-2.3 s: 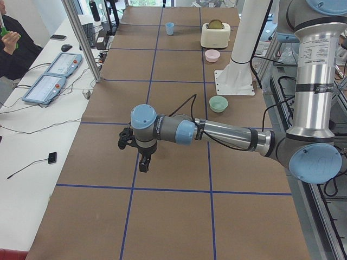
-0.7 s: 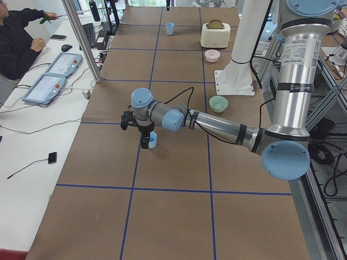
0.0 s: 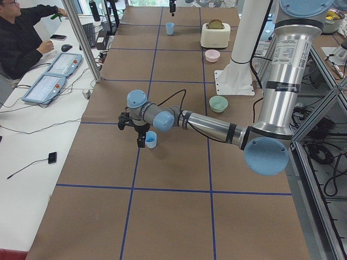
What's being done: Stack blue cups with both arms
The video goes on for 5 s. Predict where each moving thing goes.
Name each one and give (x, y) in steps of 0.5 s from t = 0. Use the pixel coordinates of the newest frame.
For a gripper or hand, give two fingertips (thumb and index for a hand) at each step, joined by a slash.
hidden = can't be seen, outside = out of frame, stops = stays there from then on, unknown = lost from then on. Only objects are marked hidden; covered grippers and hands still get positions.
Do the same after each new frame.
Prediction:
light blue cup: (151, 140) (151, 140) (151, 140) (151, 140) (151, 140) (152, 134) (155, 117) (157, 90) (162, 77) (167, 74) (173, 73)
hand on the left: (50, 41)/(53, 44) (58, 43)/(63, 45) (64, 44)/(70, 46) (66, 44)/(72, 46) stops
hand on the right: (65, 15)/(68, 15) (66, 18)/(70, 17) (69, 22)/(73, 21) (74, 28)/(78, 26) (77, 27)/(83, 25) (79, 27)/(86, 24) (80, 27)/(87, 25) (83, 28)/(90, 27) (85, 28)/(91, 27) (80, 30)/(86, 29) (72, 34)/(76, 33)
robot's left gripper: (143, 147)/(146, 132) (142, 147)/(145, 134) (143, 149)/(145, 137) (145, 147)/(148, 136) (147, 144)/(148, 140) (149, 137)/(149, 137) (150, 115)/(150, 115) (155, 90)/(155, 90) (166, 78)/(166, 77) (172, 75)/(172, 75) (174, 74)/(174, 74)
robot's right gripper: (172, 16)/(171, 12) (171, 17)/(169, 13) (171, 18)/(169, 14) (171, 18)/(169, 14) (171, 18)/(169, 14) (171, 18)/(168, 14) (170, 19)/(168, 15) (168, 20)/(166, 16) (169, 23)/(167, 20) (170, 26)/(168, 22) (169, 26)/(168, 24)

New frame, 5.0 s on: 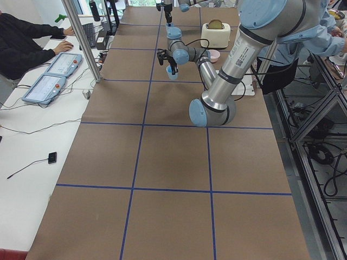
light blue cup: (170, 29) (168, 28) (167, 27) (163, 26) (160, 25) (159, 32) (159, 37) hidden hidden hidden (176, 63)
robot's left gripper: (174, 74)/(174, 74) (175, 73)/(175, 73) (175, 75)/(175, 75) (175, 76)/(175, 76) (176, 78)/(175, 74) (173, 79)/(172, 71) (169, 82)/(169, 72) (163, 92)/(165, 82) (162, 101)/(164, 90) stops
robot's right gripper: (169, 26)/(168, 24) (168, 25)/(168, 25) (165, 24)/(165, 24) (162, 23)/(162, 23) (159, 21)/(158, 21) (157, 27)/(157, 27) (159, 39)/(159, 38) (162, 47)/(162, 46) (167, 53)/(167, 53) (171, 58)/(171, 58) (174, 62)/(174, 62)

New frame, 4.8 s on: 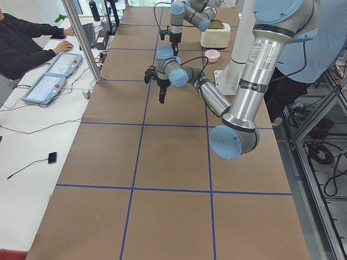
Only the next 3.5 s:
light blue cup: (176, 63) hidden hidden hidden hidden (176, 76) stops
robot's left gripper: (162, 103)/(165, 92) (162, 104)/(165, 93) (162, 103)/(165, 93) (161, 103)/(164, 92) (154, 109)/(158, 97) (143, 131)/(151, 118) (135, 158)/(144, 143) (134, 185)/(143, 167)
robot's right gripper: (174, 61)/(174, 61) (174, 63)/(174, 63) (174, 63)/(174, 63) (173, 62)/(171, 58) (157, 45)/(156, 39) (154, 26)/(153, 19) (161, 10)/(161, 5) (168, 5)/outside

